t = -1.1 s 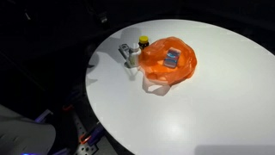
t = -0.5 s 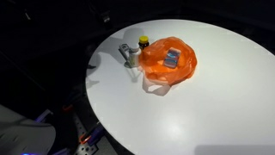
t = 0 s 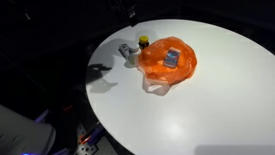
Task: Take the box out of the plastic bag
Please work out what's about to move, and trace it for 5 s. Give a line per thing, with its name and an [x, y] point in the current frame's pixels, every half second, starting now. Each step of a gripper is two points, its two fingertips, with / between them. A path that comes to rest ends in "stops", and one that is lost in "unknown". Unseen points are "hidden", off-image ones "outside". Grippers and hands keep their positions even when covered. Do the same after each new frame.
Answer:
black two-finger gripper: [117, 20]/[133, 26] [144, 29]/[163, 33] [159, 34]/[181, 39] [159, 33]/[182, 38] [164, 44]/[187, 50] [162, 52]/[184, 58] [163, 53]/[185, 59] [163, 53]/[184, 58] [164, 55]/[183, 59] [165, 55]/[179, 59] [162, 54]/[175, 58]

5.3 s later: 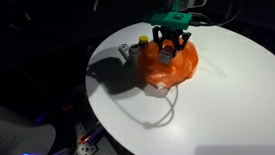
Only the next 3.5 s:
small clear box with blue label: [166, 55] [156, 58] [144, 59] [131, 62] [123, 69] [126, 77] [128, 80] [128, 81]
orange plastic bag: [169, 63] [167, 65] [167, 67] [165, 69] stops
black two-finger gripper: [160, 53]/[174, 57] [150, 56]/[163, 61] [139, 56]/[152, 62] [127, 58]/[139, 64] [119, 65]/[130, 72] [120, 72]/[133, 79] [120, 70]/[137, 77] [117, 60]/[135, 69]

